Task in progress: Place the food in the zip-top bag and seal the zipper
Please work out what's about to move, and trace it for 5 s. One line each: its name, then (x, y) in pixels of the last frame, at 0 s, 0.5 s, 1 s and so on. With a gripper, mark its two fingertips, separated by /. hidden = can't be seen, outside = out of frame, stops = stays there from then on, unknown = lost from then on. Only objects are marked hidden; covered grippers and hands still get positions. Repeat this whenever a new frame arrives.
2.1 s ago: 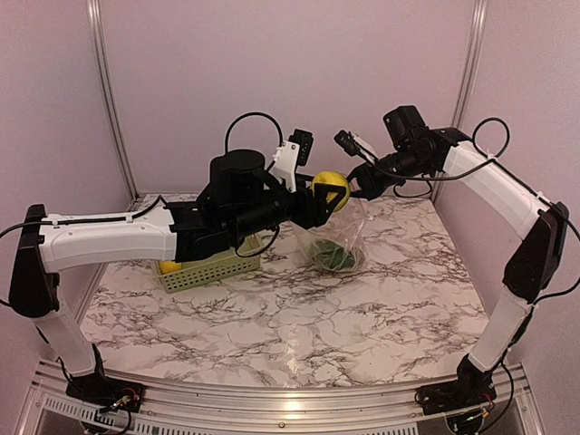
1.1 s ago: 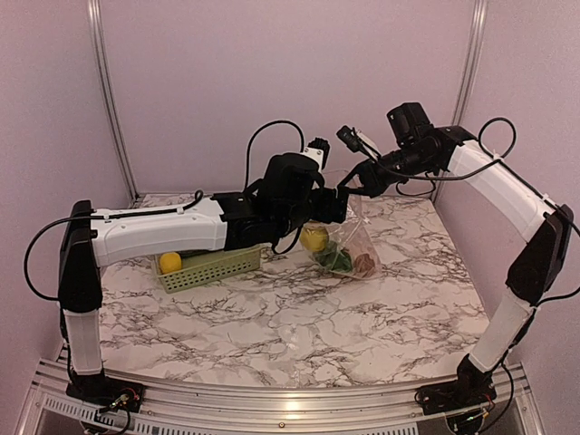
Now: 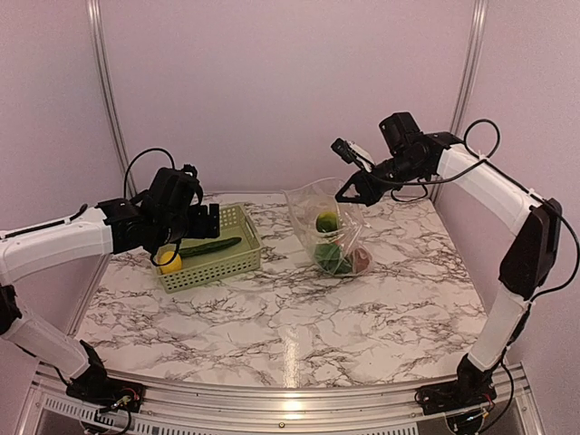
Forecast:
yellow-green round fruit: (327, 224) (327, 227) (321, 244) (324, 247) (324, 247) (325, 246) (326, 243) (334, 234) (344, 235) (363, 235) (369, 236)
yellow lemon: (170, 263) (170, 263) (170, 263) (170, 263) (169, 262) (181, 242) (248, 198) (330, 181) (345, 189) (341, 210) (344, 222)
clear zip-top bag: (331, 227) (331, 228) (330, 237) (331, 238) (331, 238) (332, 236) (331, 234) (334, 227) (341, 227) (354, 223) (359, 220)
green leafy vegetable: (333, 258) (335, 259) (335, 271) (335, 273) (336, 273) (337, 271) (337, 268) (339, 257) (344, 255) (351, 250) (355, 250)
reddish-brown potato: (360, 259) (360, 257) hidden hidden hidden hidden hidden hidden hidden (379, 258) (380, 266)
robot's left gripper: (182, 216)/(219, 216) (169, 241)/(198, 241) (168, 243)/(194, 248) (161, 251)/(186, 259) (162, 257)/(179, 262) (165, 234)/(182, 236) (236, 172)/(252, 170) (323, 161)/(338, 161) (326, 182)/(345, 185) (325, 182)/(355, 187) (316, 175)/(351, 183)
robot's right gripper: (338, 199)/(338, 199) (343, 194)/(343, 194) (348, 200)/(348, 200) (348, 203)/(348, 203) (350, 202)/(350, 202) (350, 201)/(350, 201) (348, 196)/(348, 196) (348, 187)/(348, 187) (353, 183)/(353, 183) (359, 183)/(359, 183) (367, 180)/(367, 180)

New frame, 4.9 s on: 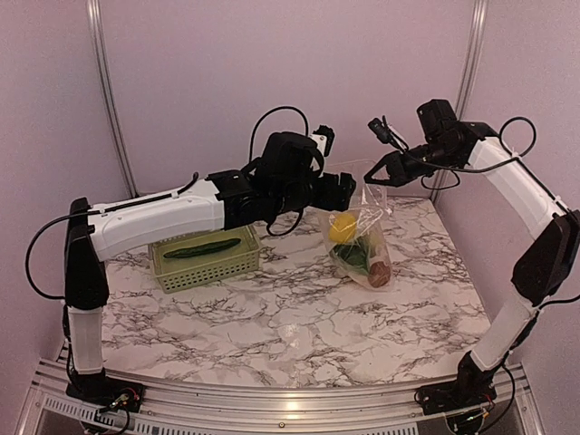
yellow-green round fruit: (369, 243) (370, 219) (376, 228) (379, 236) (379, 237) (379, 237) (379, 237) (379, 237) (375, 237) (365, 237) (360, 239)
yellow lemon: (343, 227) (346, 207) (352, 215) (355, 221) (354, 222) (354, 222) (354, 222) (354, 222) (348, 222) (336, 225) (328, 227)
dark green cucumber: (203, 248) hidden hidden (203, 248) (203, 248) (203, 248) (202, 252) (196, 235) (226, 174) (277, 131) (329, 128)
clear zip-top bag: (357, 225) (365, 205) (368, 213) (370, 219) (370, 220) (370, 220) (370, 220) (370, 220) (363, 219) (354, 220) (348, 221)
green leafy vegetable: (352, 256) (363, 233) (367, 242) (368, 248) (368, 249) (368, 249) (368, 249) (368, 249) (364, 249) (356, 252) (350, 255)
reddish-brown potato: (379, 274) (382, 246) (388, 254) (391, 260) (391, 261) (391, 261) (391, 261) (391, 261) (388, 260) (378, 260) (372, 262)
robot's left gripper: (320, 179)/(355, 186) (281, 219)/(313, 228) (211, 216)/(235, 219) (215, 220)/(232, 230) (217, 233)/(229, 244) (221, 237)/(230, 246) (223, 242)/(230, 248) (221, 225)/(226, 229) (219, 140)/(226, 142) (288, 89)/(294, 89) (331, 91)/(337, 93)
robot's right gripper: (366, 180)/(366, 180) (385, 172)/(385, 172) (382, 182)/(382, 182) (384, 185)/(384, 185) (385, 186)/(385, 186) (384, 187)/(384, 187) (385, 187)/(385, 187) (385, 187)/(385, 187) (377, 190)/(377, 190) (365, 180)/(365, 180) (361, 183)/(361, 183)

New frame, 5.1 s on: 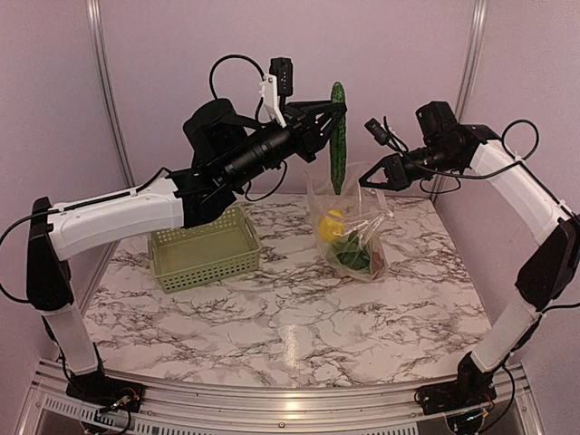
yellow-green round fruit: (363, 240) (359, 244) (366, 240) (365, 239) (370, 244) (366, 253) (366, 253) (364, 253) (353, 251) (342, 248) (342, 248)
yellow lemon: (331, 227) (325, 230) (333, 226) (333, 222) (336, 223) (326, 230) (326, 230) (325, 230) (318, 227) (304, 228) (304, 228)
dark green cucumber: (338, 138) (350, 185) (339, 237) (334, 237) (336, 247) (332, 256) (332, 256) (332, 257) (331, 256) (322, 249) (322, 249)
clear zip-top bag: (349, 221) (349, 225) (356, 220) (353, 222) (351, 226) (342, 237) (340, 237) (337, 237) (333, 234) (329, 227) (330, 226)
green leafy vegetable: (352, 255) (347, 256) (352, 252) (352, 250) (351, 253) (344, 261) (344, 261) (343, 261) (336, 258) (330, 254) (331, 254)
reddish-brown potato: (375, 263) (370, 267) (376, 263) (376, 263) (378, 263) (373, 266) (373, 266) (372, 266) (362, 268) (350, 268) (350, 268)
robot's left gripper: (338, 105)/(344, 107) (351, 157)/(359, 161) (344, 170)/(379, 183) (309, 116)/(347, 118) (302, 219)/(324, 211) (300, 236)/(311, 227) (282, 239)/(298, 228) (291, 242)/(296, 238) (301, 211)/(301, 211) (305, 200)/(305, 199) (306, 200)/(306, 200)
robot's right gripper: (360, 183)/(360, 183) (360, 183)/(360, 183) (364, 178)/(364, 178) (367, 176)/(367, 176) (344, 207)/(344, 207) (336, 208)/(336, 208) (337, 208)/(337, 208) (334, 210)/(334, 210) (343, 224)/(346, 222) (367, 183)/(367, 183) (353, 192)/(358, 189)

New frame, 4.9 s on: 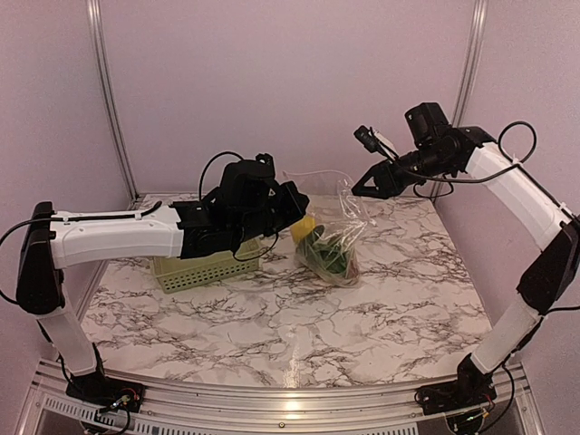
yellow-green round fruit: (342, 248) (342, 244) (371, 224) (350, 244) (358, 231) (360, 242) stops
yellow lemon: (304, 228) (307, 226) (337, 226) (313, 235) (327, 246) (322, 241) (324, 245) stops
dark green cucumber: (322, 250) (320, 243) (355, 238) (326, 247) (347, 252) (338, 256) (342, 256) stops
clear zip-top bag: (329, 227) (333, 220) (360, 210) (341, 223) (356, 223) (347, 225) (351, 225) stops
green perforated basket: (205, 248) (205, 248) (205, 248) (205, 248) (205, 256) (204, 261) (204, 261) (206, 264) (206, 265) (206, 270) (206, 271)
green leafy vegetable: (330, 255) (337, 251) (375, 236) (346, 258) (365, 245) (361, 255) (366, 249) stops
robot's left gripper: (306, 200)/(306, 200) (304, 203)/(314, 199) (201, 186)/(225, 189) (185, 253)/(202, 263) (187, 265)/(202, 275) (191, 276)/(202, 287) (202, 267)/(214, 279) (206, 276)/(218, 289) (210, 272)/(222, 283) (212, 287)/(224, 297) (205, 272)/(211, 277)
robot's right gripper: (353, 192)/(358, 189) (355, 189)/(355, 189) (376, 160)/(376, 160) (373, 177)/(373, 177) (373, 176)/(373, 176) (371, 176)/(371, 176) (371, 176)/(371, 176) (370, 178)/(370, 178) stops

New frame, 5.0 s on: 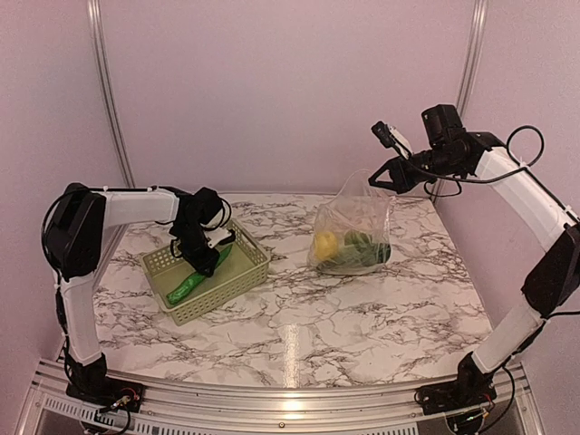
yellow-green round fruit: (357, 241) (355, 236) (356, 236) (352, 237) (355, 237) (352, 241) (352, 244) (349, 248) (347, 253) stops
yellow lemon: (325, 246) (321, 244) (321, 242) (317, 243) (320, 241) (314, 247) (317, 254) (311, 256) (307, 260) stops
dark green cucumber: (343, 258) (340, 257) (341, 256) (336, 258) (341, 257) (334, 261) (339, 265) (336, 268) (331, 267) stops
bright green cucumber: (199, 275) (231, 201) (316, 142) (351, 176) (344, 233) (339, 250) (340, 256) (333, 259) (327, 254) stops
clear zip-top bag: (352, 227) (349, 224) (347, 221) (344, 224) (344, 222) (342, 226) (344, 231) (342, 236) (338, 237) stops
green leafy vegetable: (366, 253) (364, 250) (364, 250) (358, 253) (360, 251) (357, 257) (362, 261) (357, 265) (352, 266) stops
robot's left gripper: (205, 269)/(211, 275) (234, 190)/(242, 195) (323, 135)/(333, 142) (343, 163)/(362, 175) (324, 138)/(361, 155) (287, 185)/(316, 220) (301, 221)/(320, 249) (317, 221)/(321, 227) (318, 215)/(318, 215) (319, 222)/(319, 222) (317, 220)/(317, 220)
robot's right gripper: (370, 182)/(370, 182) (366, 175)/(366, 175) (365, 173)/(365, 173) (363, 173)/(363, 173) (365, 173)/(365, 173) (363, 178)/(363, 178) (364, 186)/(364, 186) (364, 188)/(364, 188) (395, 201)/(395, 195) (389, 219)/(387, 212) (385, 224)/(384, 218)

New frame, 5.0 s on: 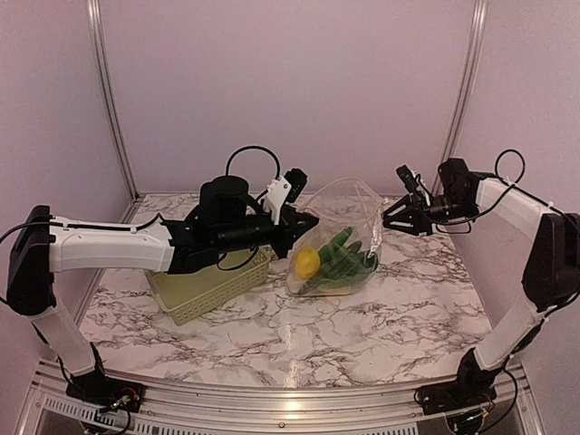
yellow-green round fruit: (346, 256) (346, 256) (345, 255) (349, 250) (356, 253) (365, 251) (359, 250) (364, 251) (365, 252) stops
yellow lemon: (306, 262) (306, 263) (303, 260) (309, 257) (324, 269) (350, 289) (352, 291) (347, 288) stops
dark green cucumber: (331, 267) (331, 269) (326, 266) (335, 262) (347, 264) (372, 271) (370, 270) (370, 270) (368, 271) stops
bright green cucumber: (327, 253) (327, 255) (324, 253) (334, 245) (338, 249) (349, 264) stops
clear zip-top bag: (337, 239) (337, 240) (336, 237) (342, 233) (346, 234) (364, 247) (367, 248) (361, 248) (359, 248) (358, 250) (357, 254)
green leafy vegetable: (352, 266) (352, 267) (350, 266) (357, 260) (373, 257) (389, 254) (383, 252) (385, 253) (387, 256) (389, 258) (389, 260)
reddish-brown potato: hidden hidden hidden (367, 275) (389, 272) hidden hidden hidden hidden hidden hidden
orange-yellow oblong food: (334, 289) (334, 289) (333, 289) (341, 284) (363, 285) hidden hidden hidden hidden hidden hidden
robot's left gripper: (317, 220)/(317, 220) (317, 222)/(317, 222) (309, 216)/(309, 216) (292, 207)/(303, 217) (308, 121)/(336, 139) (368, 164)/(385, 179) (383, 167)/(400, 180) (387, 176)/(398, 182) (391, 180)/(394, 182) (393, 187)/(396, 189) (394, 196)/(396, 198)
robot's right gripper: (385, 224)/(384, 217) (382, 217)/(381, 212) (388, 209)/(388, 209) (398, 198)/(398, 198) (391, 183)/(391, 183) (392, 183)/(392, 183) (393, 183)/(393, 183) (393, 183)/(393, 183) (393, 183)/(393, 183) (392, 192)/(393, 186) (389, 205)/(389, 204)

